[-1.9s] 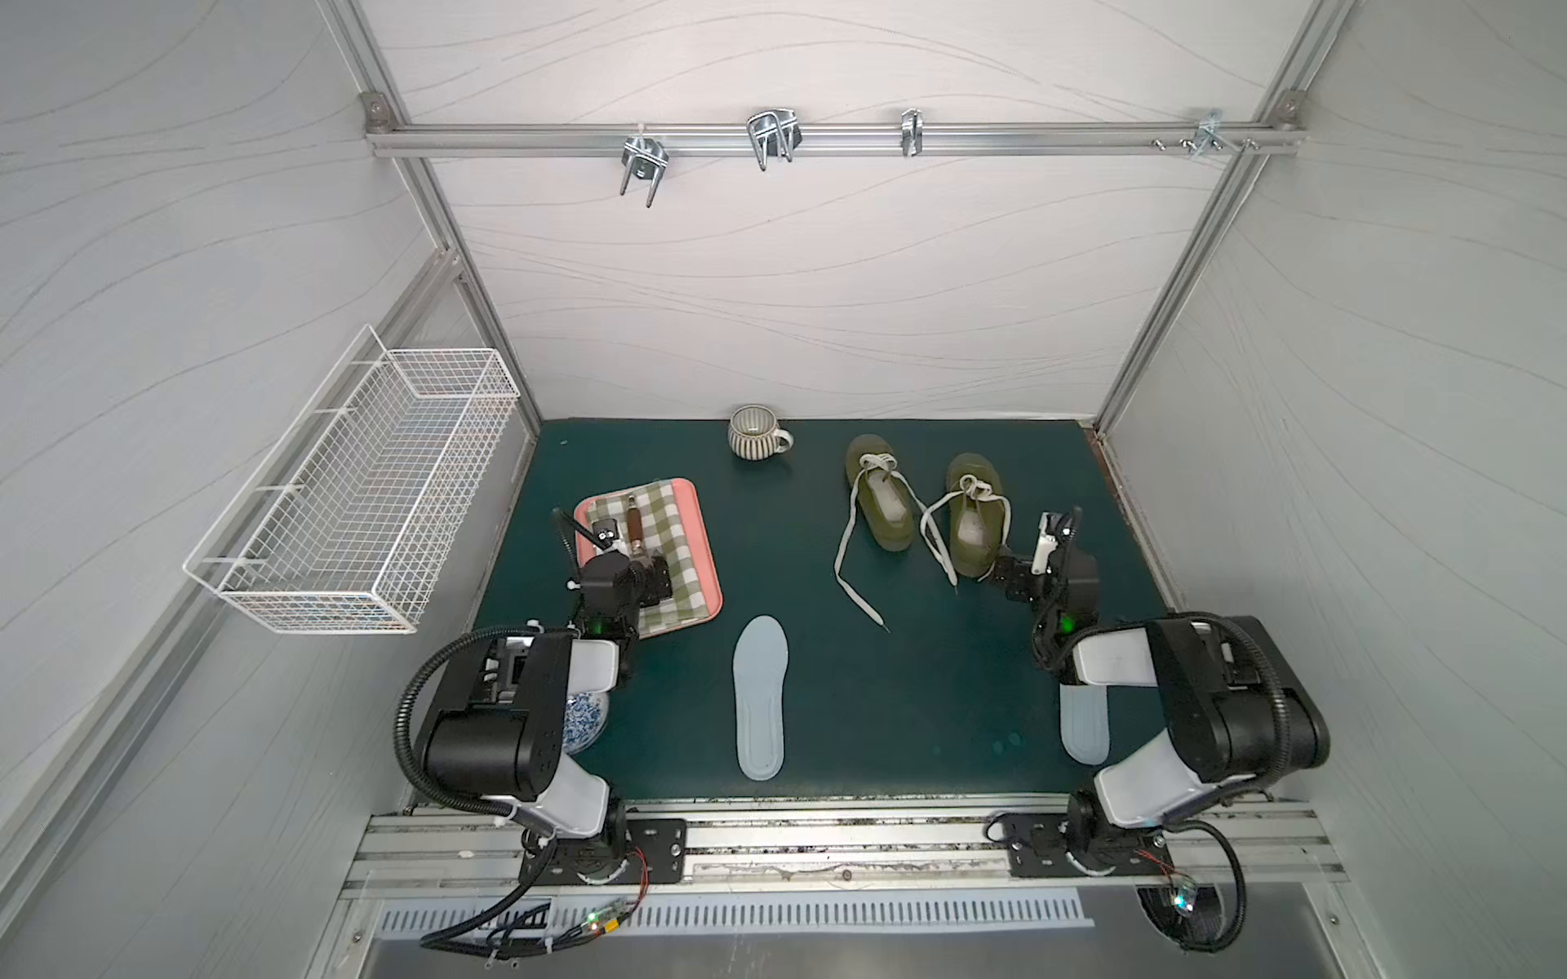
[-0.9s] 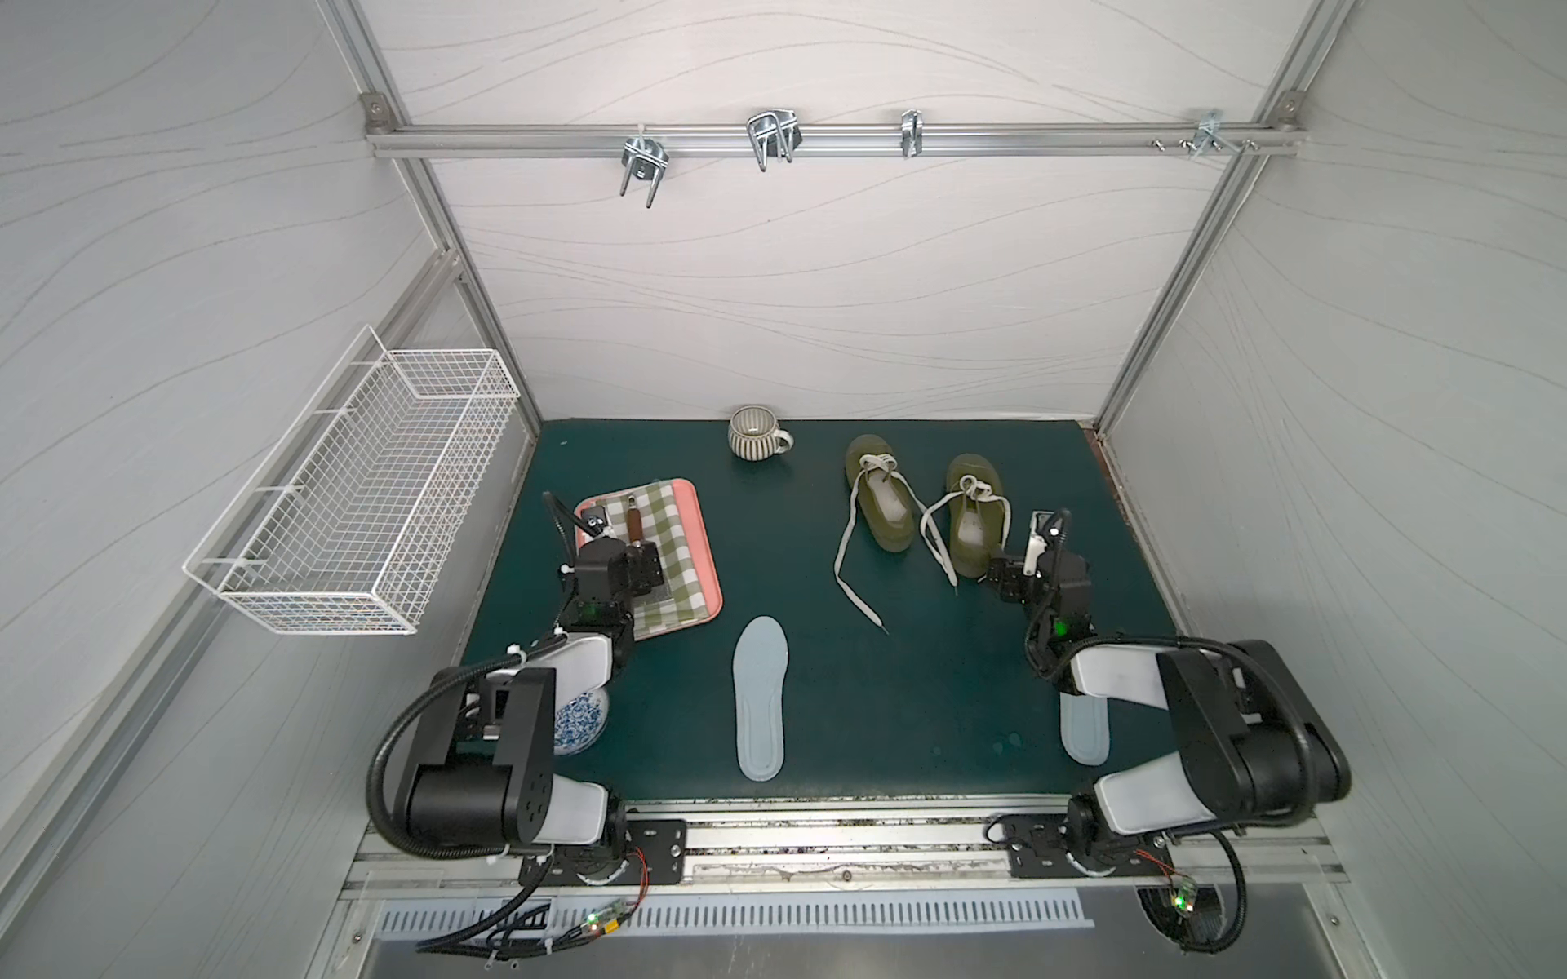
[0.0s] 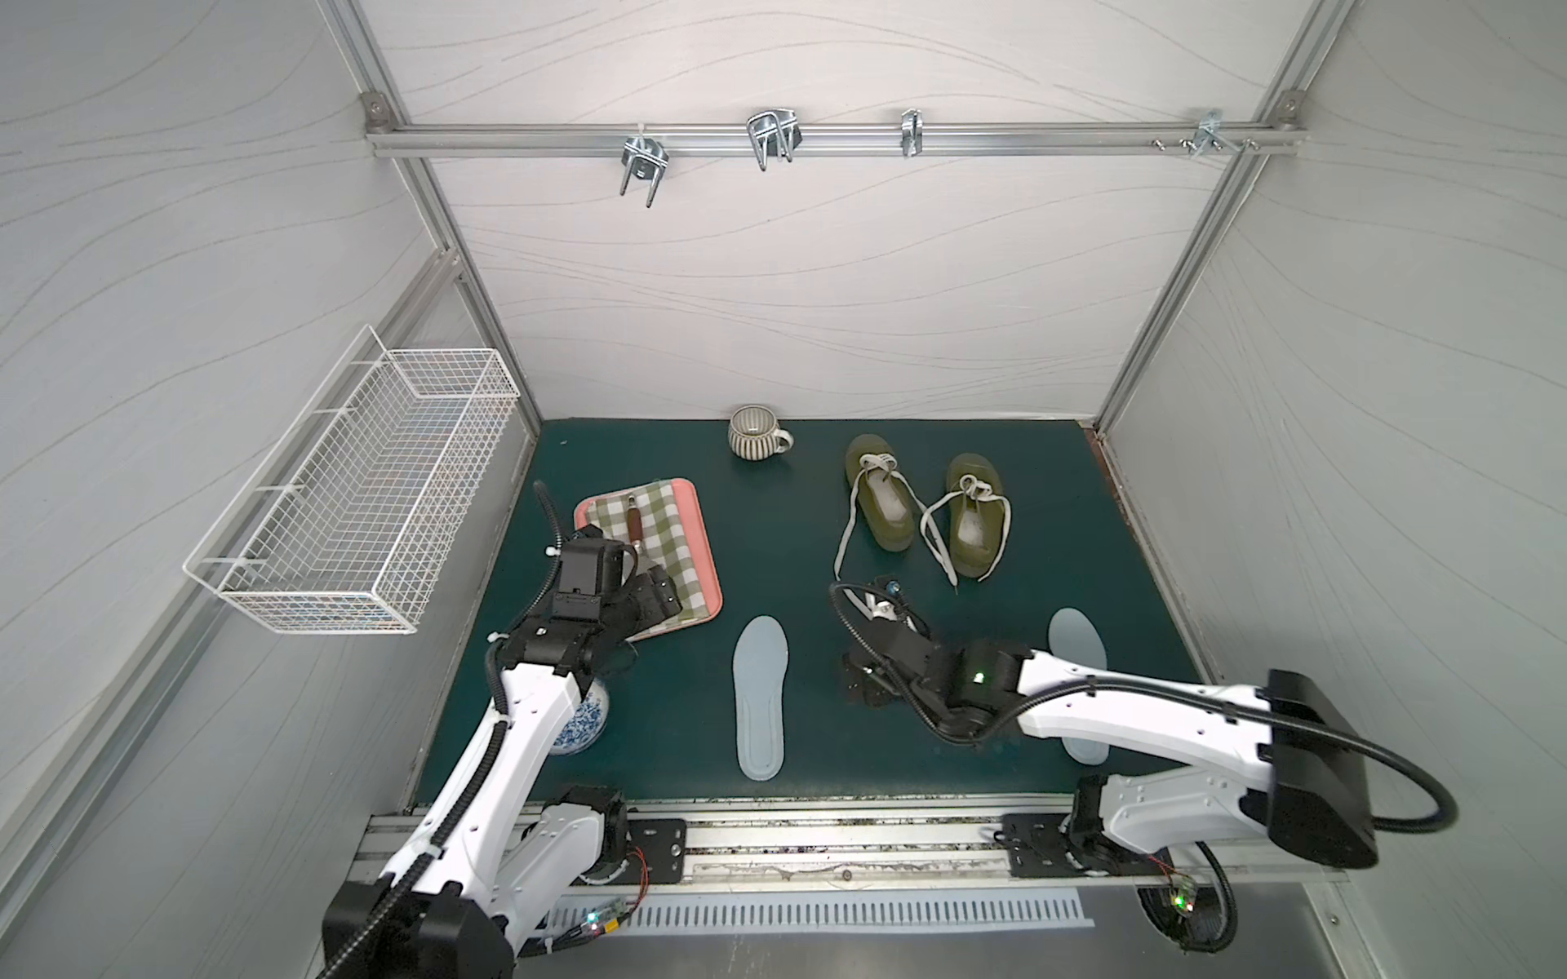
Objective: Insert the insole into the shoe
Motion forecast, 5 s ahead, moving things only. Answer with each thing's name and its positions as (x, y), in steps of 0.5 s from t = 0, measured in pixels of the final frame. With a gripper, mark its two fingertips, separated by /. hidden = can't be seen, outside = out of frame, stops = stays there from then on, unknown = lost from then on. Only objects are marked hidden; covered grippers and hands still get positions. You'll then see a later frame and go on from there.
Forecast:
light blue insole: (761, 698) (761, 698) (758, 699) (760, 688) (776, 656) (786, 631) (779, 631) stops
left gripper: (678, 595)/(666, 614) (685, 619)/(675, 641) (694, 633)/(684, 655) (711, 628)/(700, 650) (738, 608)/(725, 629) (761, 595)/(747, 612) (752, 597)/(737, 614) (742, 607)/(730, 622) stops
right gripper: (850, 690)/(847, 661) (804, 708)/(805, 678) (780, 713)/(782, 685) (780, 698)/(783, 672) (794, 661)/(801, 639) (803, 631)/(813, 612) (791, 631)/(808, 614) (761, 666)/(783, 644) (752, 661)/(779, 646) (752, 666)/(781, 646) (766, 666)/(787, 646)

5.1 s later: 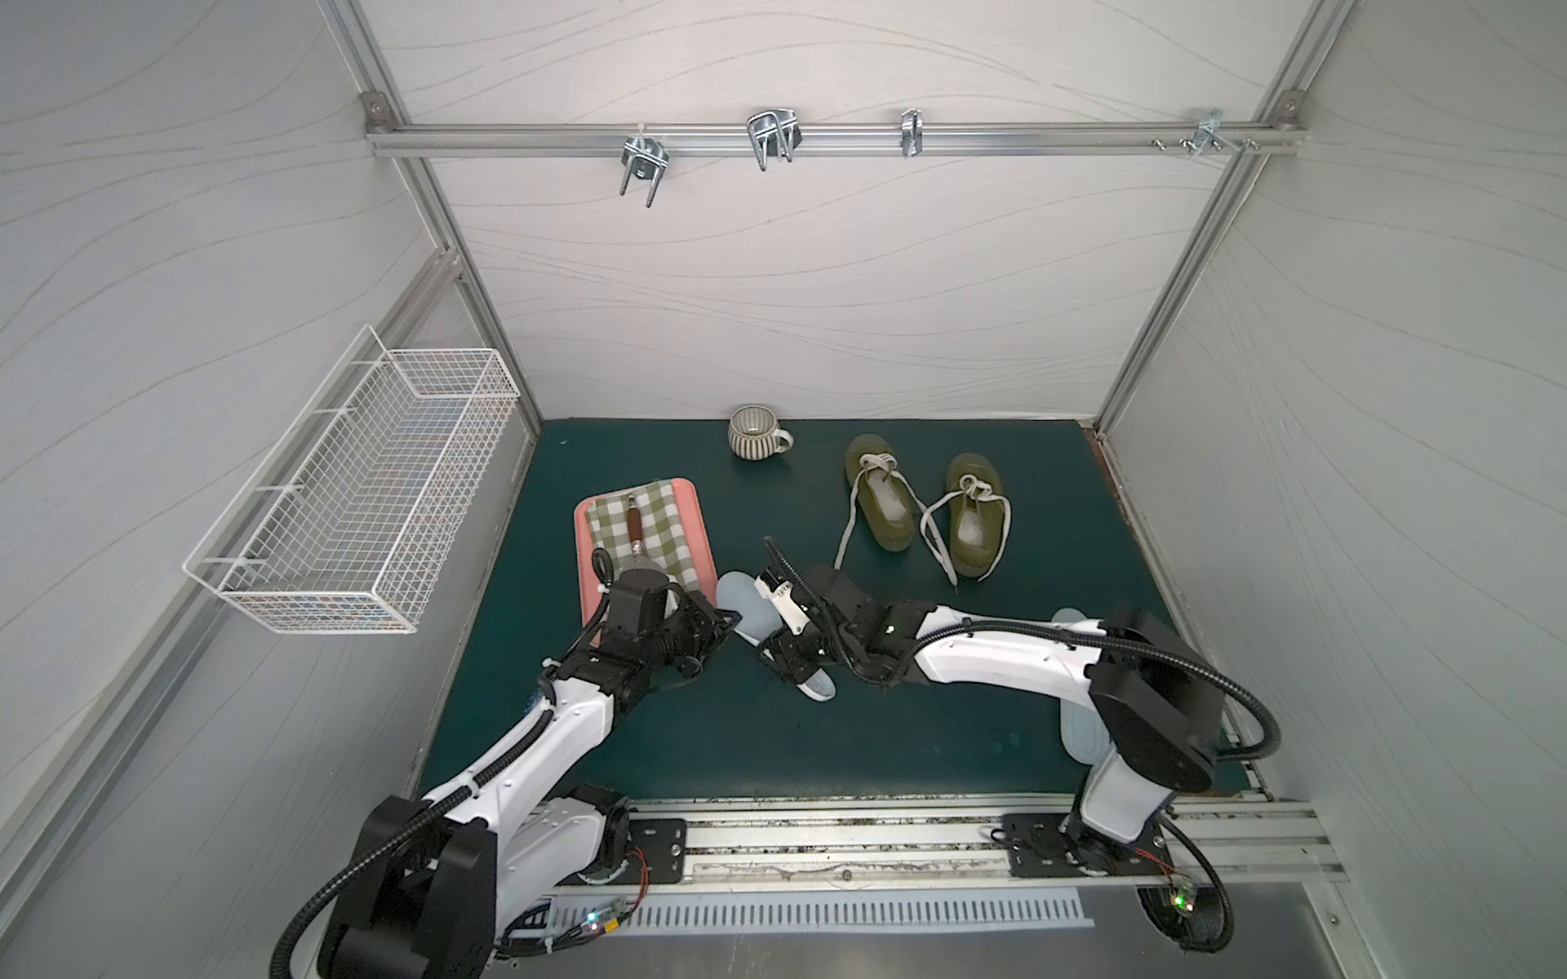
light blue insole: (774, 634) (791, 636) (908, 570) (994, 560) (997, 563) (1001, 565) (999, 565) (980, 578) (953, 601) stops
olive green shoe: (881, 492) (881, 492) (881, 492) (881, 492) (883, 492) (884, 492) (869, 504) (823, 554) (804, 598) stops
left gripper: (742, 612)/(730, 627) (747, 602)/(732, 624) (747, 563)/(737, 585) (830, 502)/(820, 526) (850, 489)/(838, 512) (870, 477)/(856, 497) (861, 488)/(848, 505) (824, 531)/(809, 546) (806, 571)/(789, 586) stops
right gripper: (769, 666)/(788, 646) (786, 661)/(801, 646) (901, 592)/(916, 578) (982, 573)/(996, 560) (984, 574)/(1000, 562) (986, 575)/(1003, 563) (982, 575)/(999, 562) (966, 588)/(983, 576) (941, 614)/(958, 601) stops

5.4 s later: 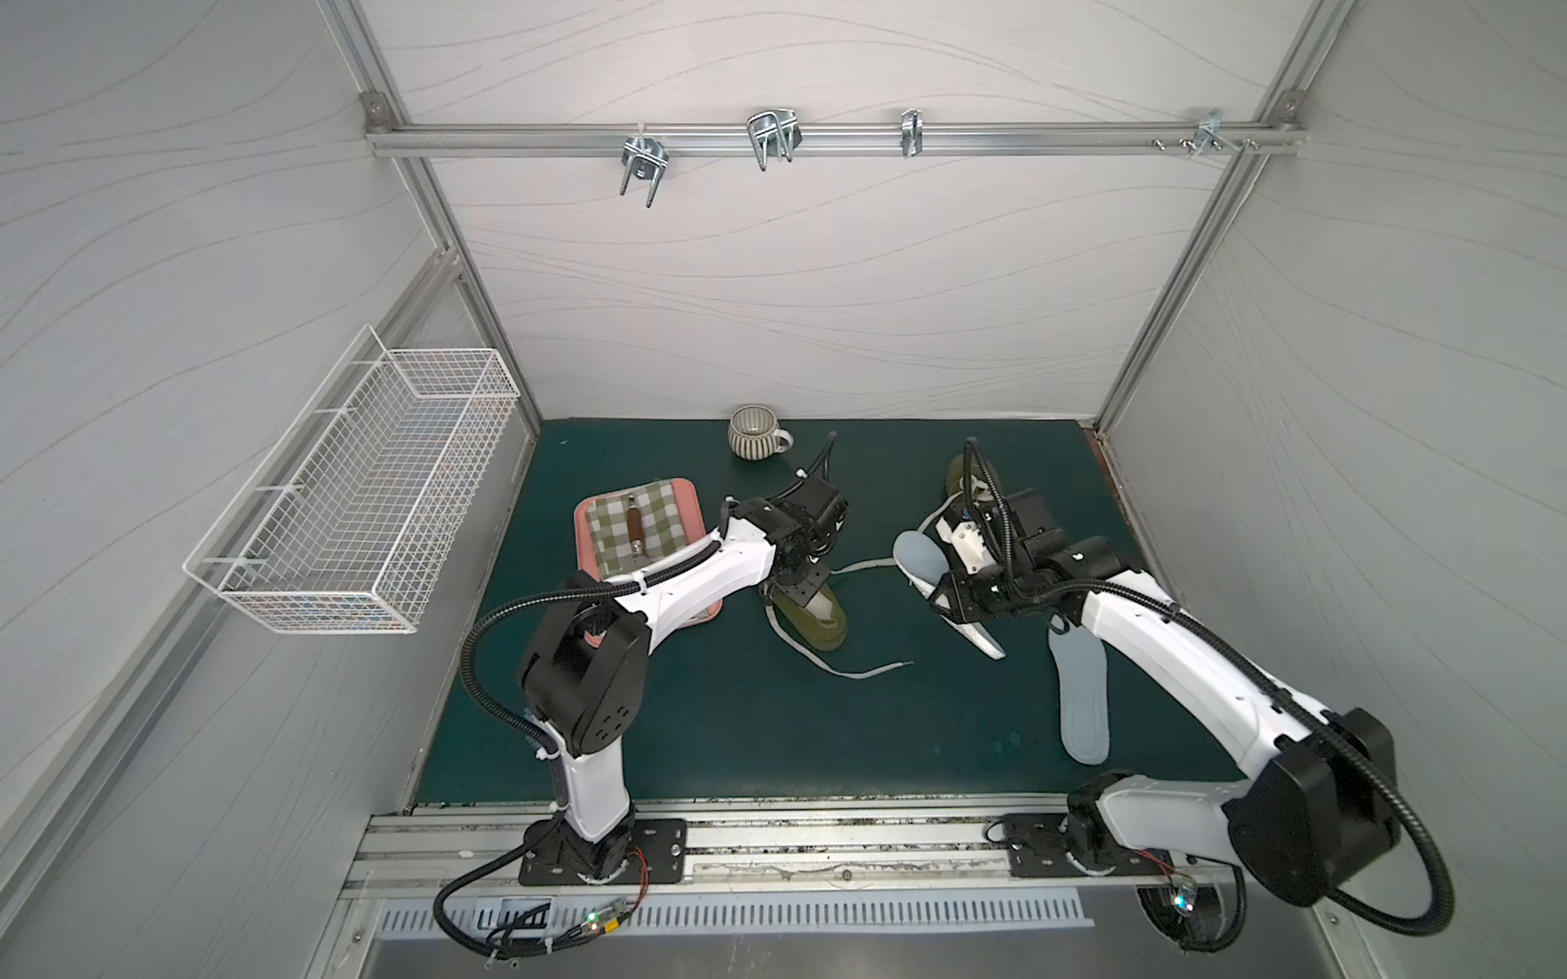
light blue insole: (943, 590) (943, 590) (940, 593) (924, 596) (908, 606) (898, 607) (894, 610) (888, 613) (884, 611) stops
right gripper: (933, 605)/(950, 592) (933, 605)/(950, 593) (929, 608)/(947, 596) (913, 612)/(930, 600) (896, 625)/(911, 611) (886, 627)/(901, 612) (882, 628)/(897, 613) (875, 630)/(889, 616) stops

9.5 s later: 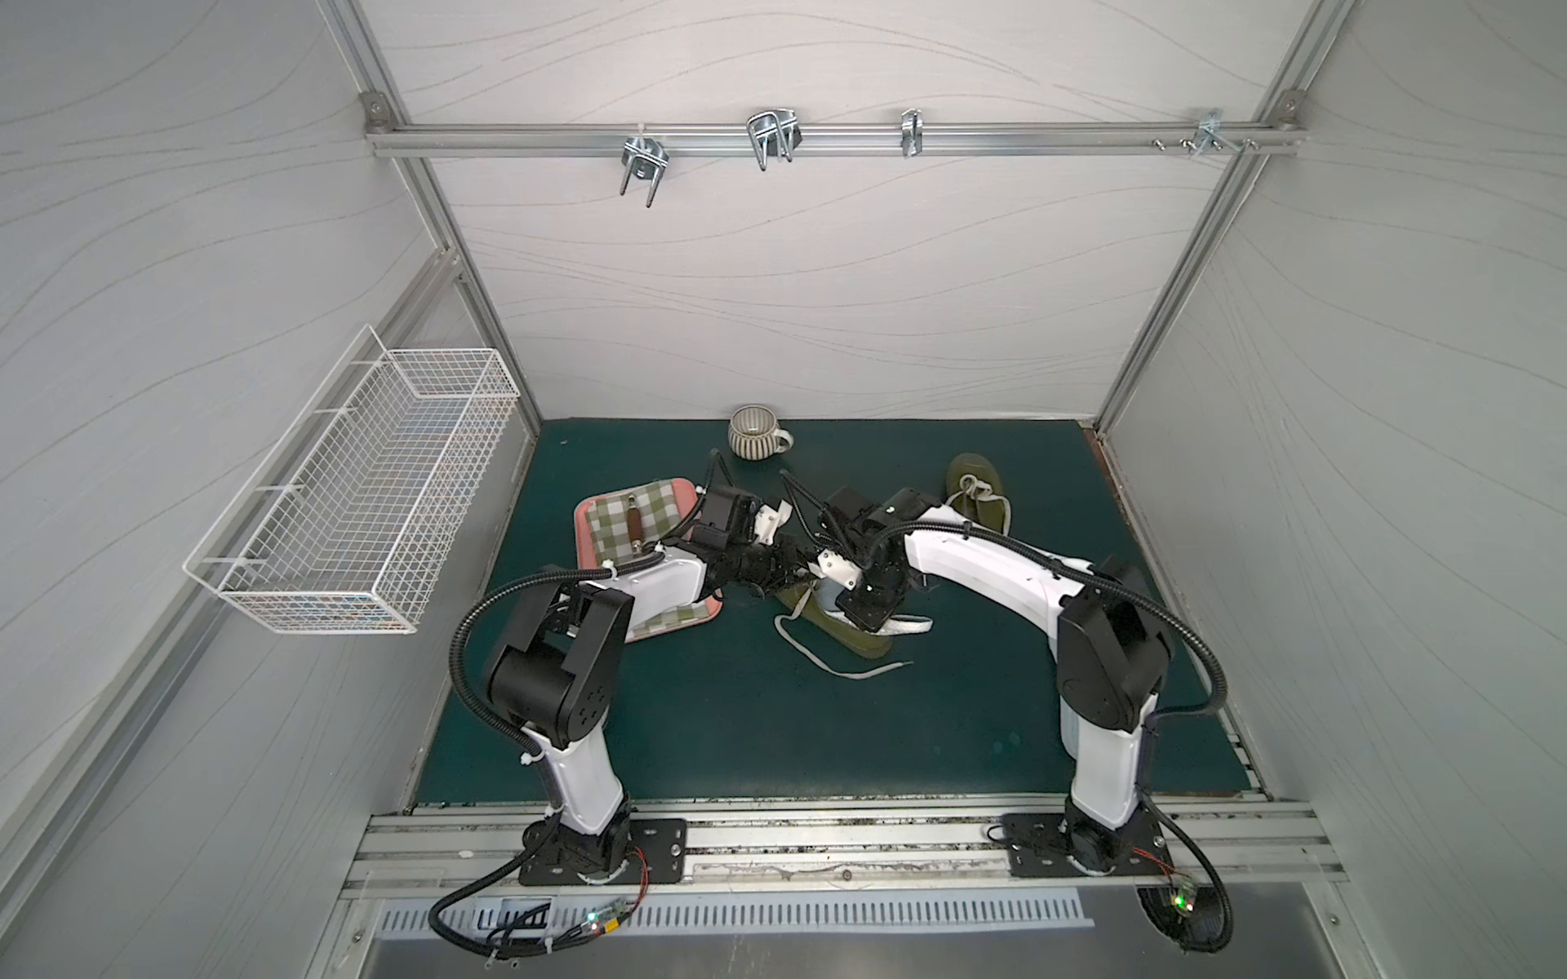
right gripper: (845, 619)/(859, 607) (851, 622)/(866, 610) (853, 626)/(868, 614) (854, 631)/(869, 618) (850, 631)/(865, 619) (844, 628)/(858, 616) (840, 626)/(855, 613) (842, 635)/(859, 621) (851, 643)/(870, 629) (854, 656)/(877, 641) (854, 656)/(877, 641)

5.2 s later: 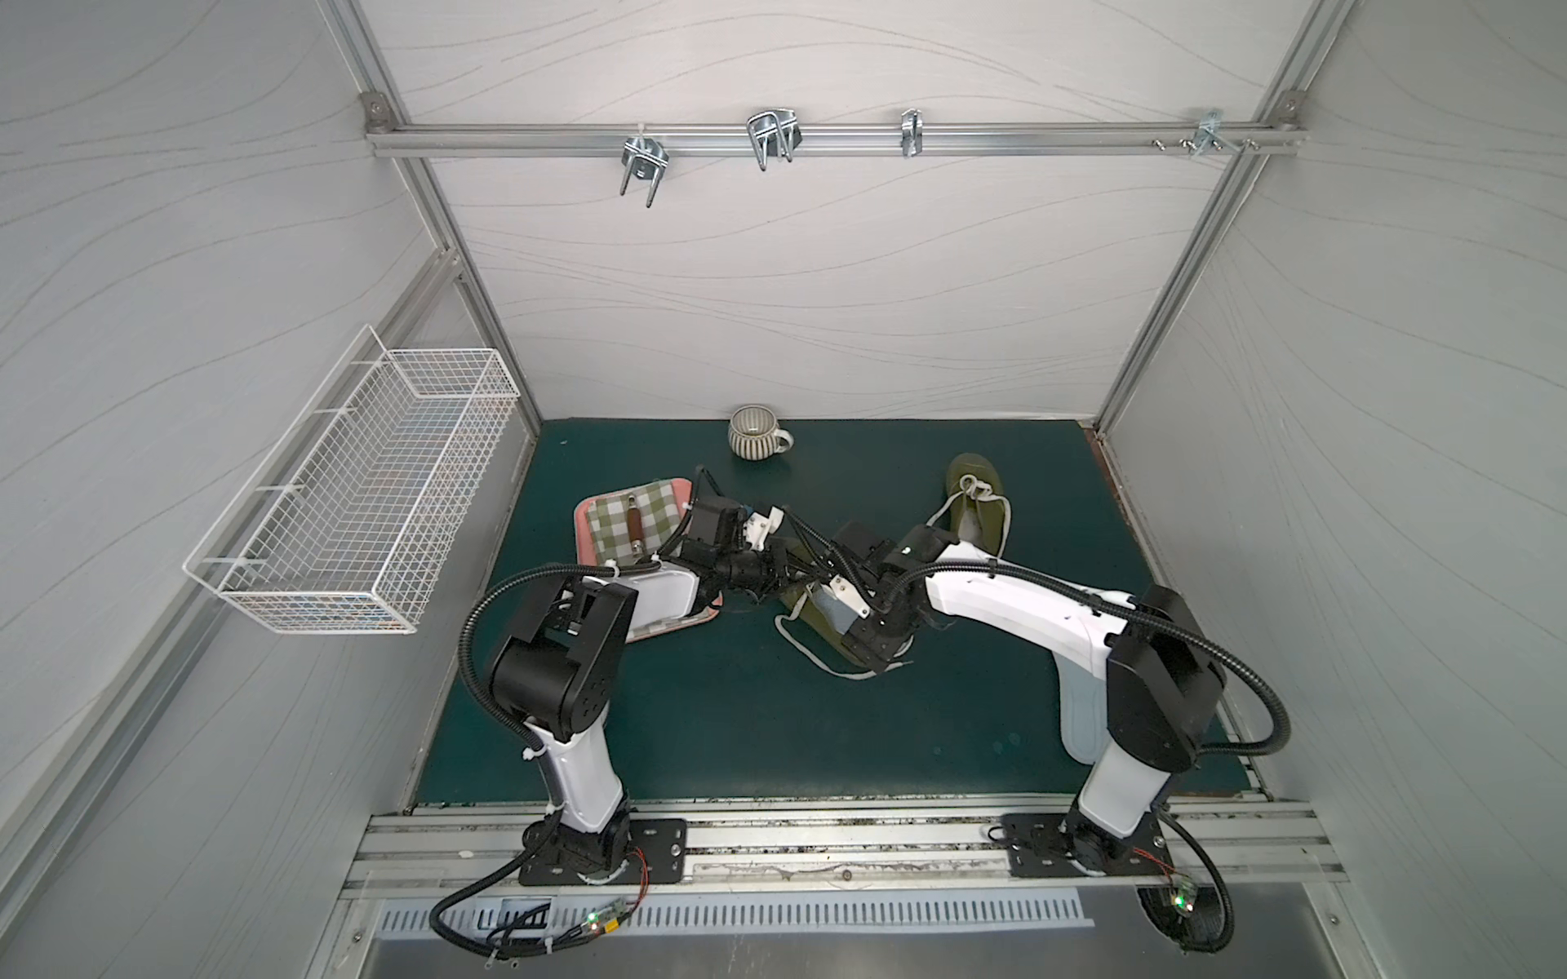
right gripper: (854, 656)/(877, 641) (859, 646)/(878, 634) (854, 648)/(874, 635) (852, 654)/(871, 642) (850, 655)/(870, 642) (853, 649)/(873, 636) (861, 637)/(878, 626) (866, 628)/(881, 618) (857, 625)/(872, 616) stops

